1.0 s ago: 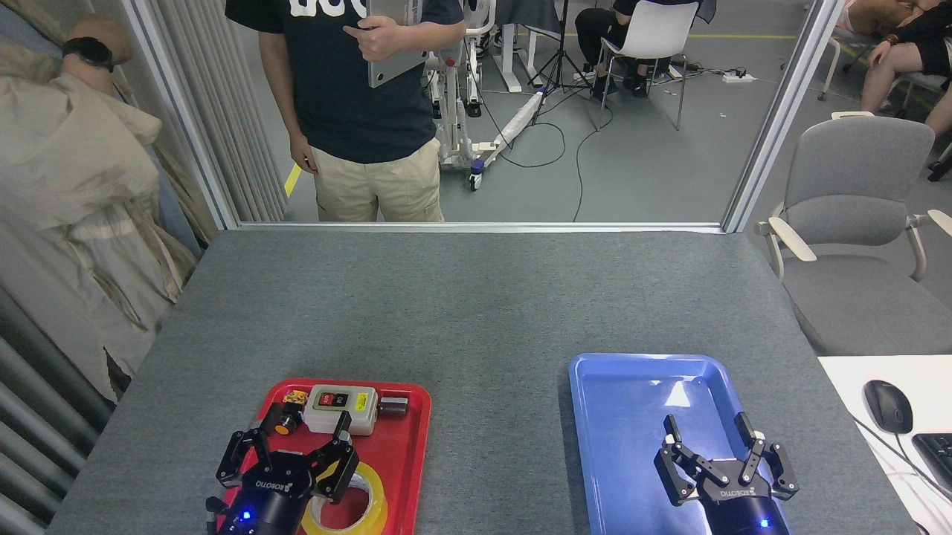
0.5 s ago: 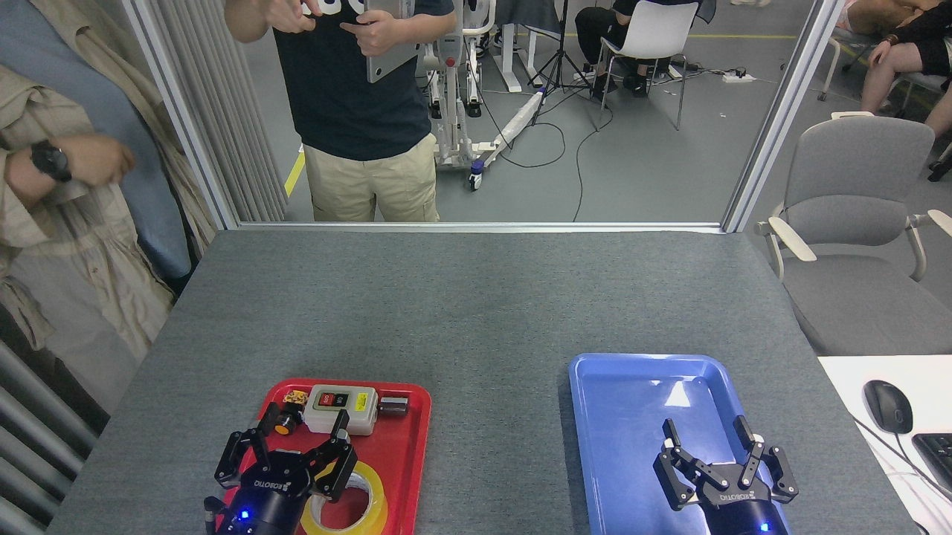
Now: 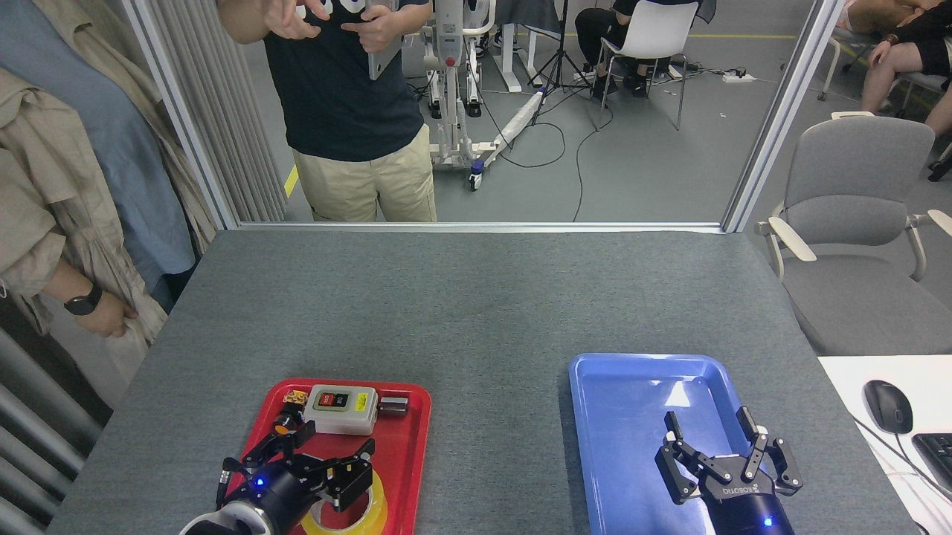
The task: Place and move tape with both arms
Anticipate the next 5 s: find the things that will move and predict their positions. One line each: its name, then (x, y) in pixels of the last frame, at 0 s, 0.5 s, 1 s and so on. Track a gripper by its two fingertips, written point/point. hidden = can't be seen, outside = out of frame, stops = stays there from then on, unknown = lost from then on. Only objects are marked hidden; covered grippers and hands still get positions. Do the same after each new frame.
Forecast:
yellow tape roll: (344, 501) (344, 501) (333, 505) (391, 455) (467, 468) (478, 472) (481, 476) (492, 482) (529, 461) (620, 418) (708, 410)
robot's left gripper: (317, 427)/(371, 444) (292, 462)/(340, 488) (306, 491)/(306, 491) (381, 434)/(381, 434) (466, 455)/(466, 455) (473, 457)/(473, 457) (476, 464)/(476, 464) (478, 467)/(487, 474) (426, 429)/(437, 437) (329, 398)/(370, 408) (269, 429)/(331, 427)
robot's right gripper: (738, 407)/(671, 413) (735, 411)/(669, 416) (733, 410)/(666, 416) (704, 413)/(641, 429) (608, 437)/(564, 490) (529, 474)/outside (494, 496)/(473, 534) (480, 514)/(477, 521) (482, 513)/(482, 513) (615, 425)/(615, 425) (677, 422)/(677, 422)

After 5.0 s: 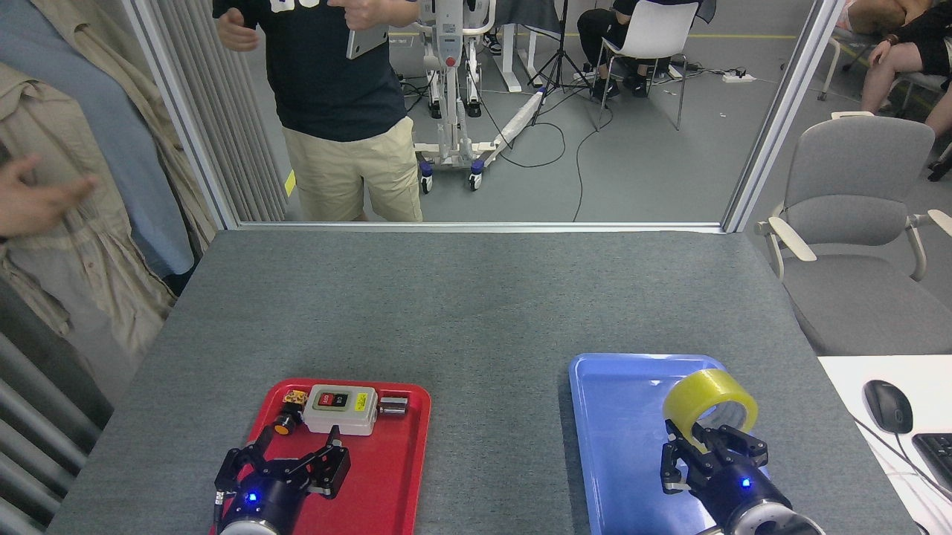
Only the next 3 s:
yellow tape roll: (710, 410) (715, 456) (704, 472) stops
robot's right gripper: (677, 422)/(677, 422) (683, 469)/(683, 469) (719, 468)/(664, 482) (743, 392)/(680, 398) (757, 412)/(691, 414) (756, 415)/(690, 417) unknown

